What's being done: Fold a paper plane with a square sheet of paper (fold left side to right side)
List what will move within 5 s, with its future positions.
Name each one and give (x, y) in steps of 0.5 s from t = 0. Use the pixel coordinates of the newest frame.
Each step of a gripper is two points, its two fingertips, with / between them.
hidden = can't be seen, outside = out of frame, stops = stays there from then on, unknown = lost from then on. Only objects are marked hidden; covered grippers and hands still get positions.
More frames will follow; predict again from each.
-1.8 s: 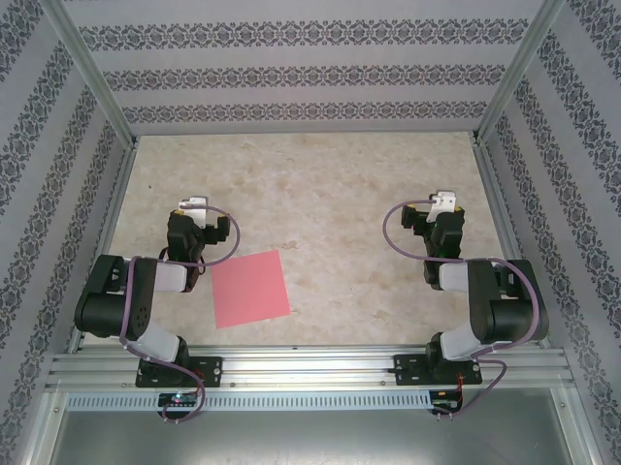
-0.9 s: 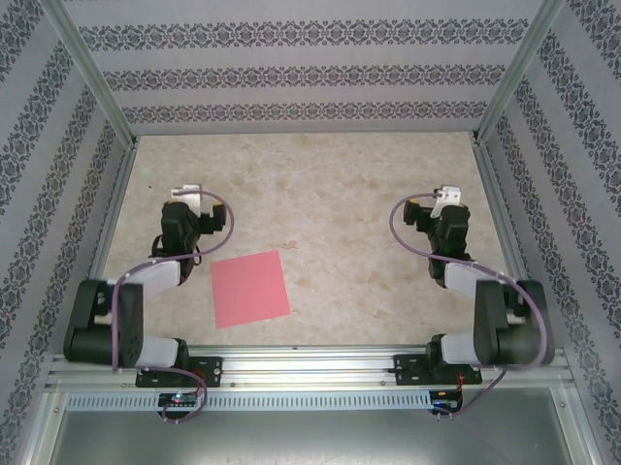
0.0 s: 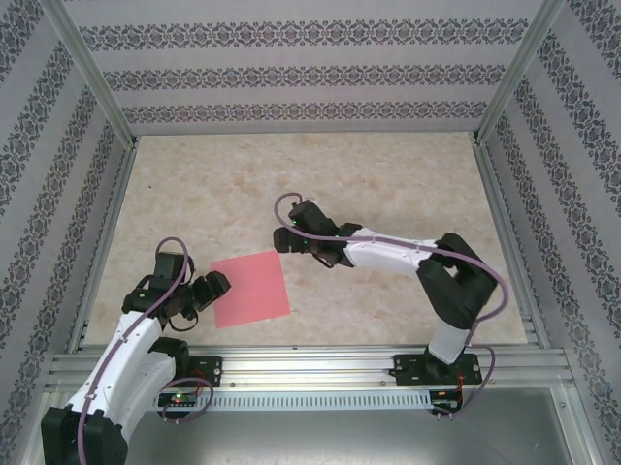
robot's left gripper: (207, 303)/(227, 287) (218, 310)/(233, 296) (219, 309)/(233, 296) (221, 305)/(235, 293) (222, 301)/(236, 288) (225, 262)/(242, 249) (222, 289)/(239, 275) (223, 302)/(241, 289) (225, 305)/(242, 292) (227, 303)/(243, 291) (228, 300)/(244, 288)
robot's right gripper: (280, 238)/(307, 236) (261, 253)/(286, 251) (255, 263)/(279, 260) (248, 271)/(268, 269) (256, 277)/(265, 277) (285, 251)/(291, 252) (268, 254)/(283, 254) (270, 264)/(297, 259) (265, 266)/(291, 262) (250, 279)/(272, 275) (254, 283)/(263, 283)

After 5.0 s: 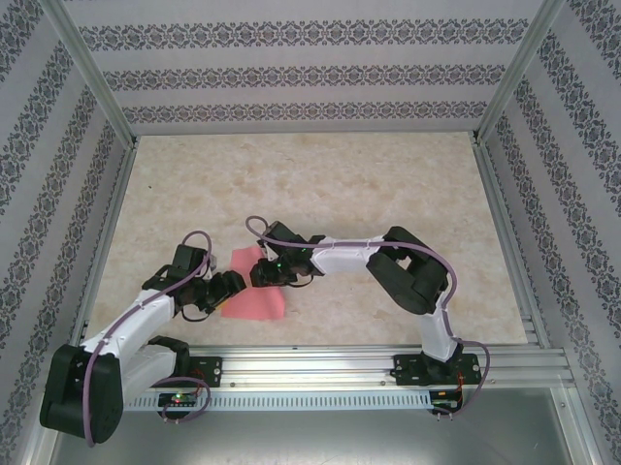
pink square paper sheet: (254, 284) (262, 278) (278, 269) (340, 226) (343, 195) (334, 198) (333, 200) (326, 232) (316, 248) (306, 264) (312, 264)
robot's left gripper: (228, 300)/(244, 288) (228, 273)/(245, 261) (227, 268)/(246, 256) (250, 234)/(267, 223) (293, 189)/(305, 188) (314, 191)/(318, 198) (315, 195)/(316, 197) (304, 228)/(305, 228) (287, 260)/(291, 259) (286, 258)/(300, 255) (300, 260)/(314, 256)
robot's right gripper: (254, 283)/(263, 283) (269, 270)/(274, 271) (284, 258)/(288, 260) (333, 215)/(335, 217) (347, 185)/(347, 185) (343, 186)/(343, 186) (348, 189)/(349, 190) (363, 202)/(376, 208) (350, 239)/(366, 245) (331, 258)/(337, 261) (327, 259)/(333, 262)

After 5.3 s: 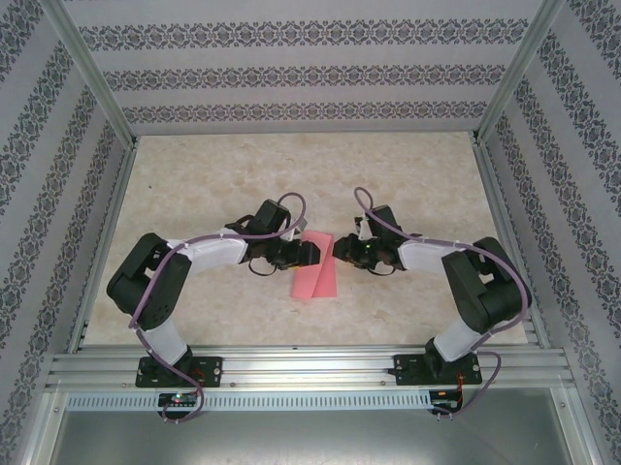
robot's left gripper: (304, 265)/(319, 262) (309, 261)/(324, 258) (309, 261)/(324, 258) (309, 260)/(324, 257) (293, 259)/(311, 256) (301, 266)/(313, 264) stops
robot's right gripper: (332, 254)/(340, 258) (327, 239)/(334, 246) (321, 247)/(326, 252) (324, 251)/(324, 251) (328, 254)/(328, 254) (332, 252)/(334, 253) (343, 243)/(349, 247) (345, 245)/(351, 250) stops

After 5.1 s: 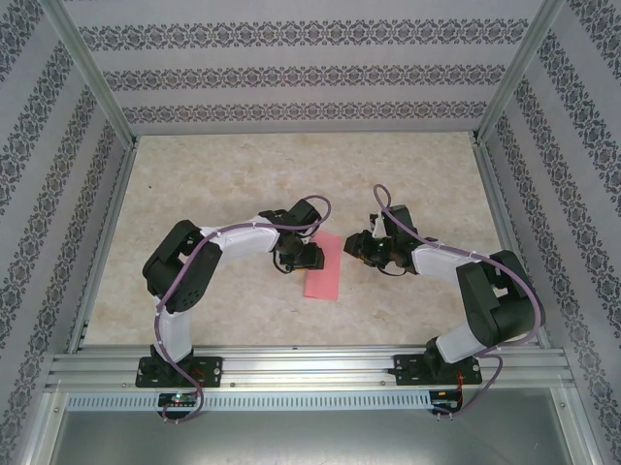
robot's left gripper: (304, 268)/(318, 268) (304, 268)/(318, 268) (304, 269)/(318, 268) (304, 269)/(318, 268) (304, 269)/(318, 268) (301, 266)/(318, 266) (311, 251)/(322, 250) (316, 260)/(324, 259) (307, 268)/(314, 267) stops
robot's right gripper: (343, 249)/(349, 253) (341, 250)/(347, 254) (338, 254)/(343, 258) (334, 259)/(338, 261) (331, 261)/(335, 264) (331, 262)/(335, 264) (330, 262)/(334, 264) (330, 262)/(334, 264) (330, 262)/(334, 264) (328, 254)/(332, 256) (317, 243)/(320, 244)

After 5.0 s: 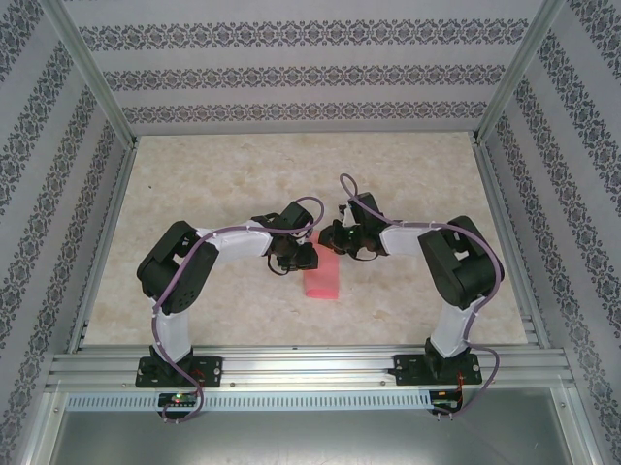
robot's left gripper: (307, 268)/(313, 267) (307, 269)/(313, 268) (305, 277)/(311, 276) (304, 282)/(309, 282) (310, 277)/(315, 277) (313, 281)/(317, 281) (313, 284)/(317, 284) (315, 293)/(319, 294) (313, 305)/(318, 305) (322, 275)/(327, 275) (318, 287)/(323, 287)

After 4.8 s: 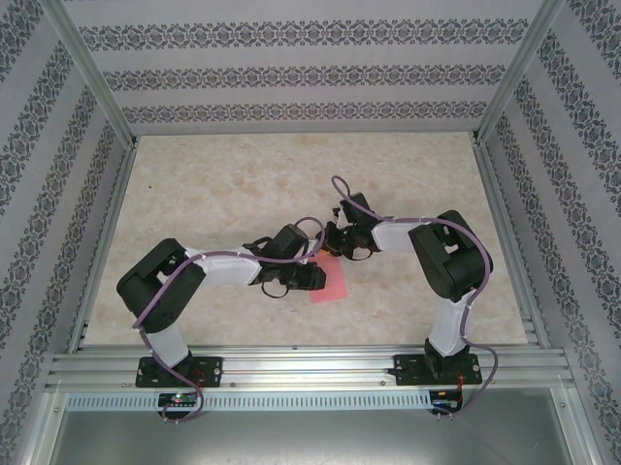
robot's left gripper: (319, 285)/(324, 285) (319, 287)/(324, 287) (319, 287)/(323, 287) (318, 286)/(323, 286) (323, 276)/(329, 275) (320, 273)/(325, 272) (313, 268)/(319, 268) (300, 247)/(306, 245) (288, 236)/(294, 234) (310, 244)/(315, 243) (309, 243)/(314, 242)
robot's right gripper: (315, 246)/(317, 248) (320, 241)/(326, 245) (344, 262)/(347, 264) (336, 293)/(338, 294) stops

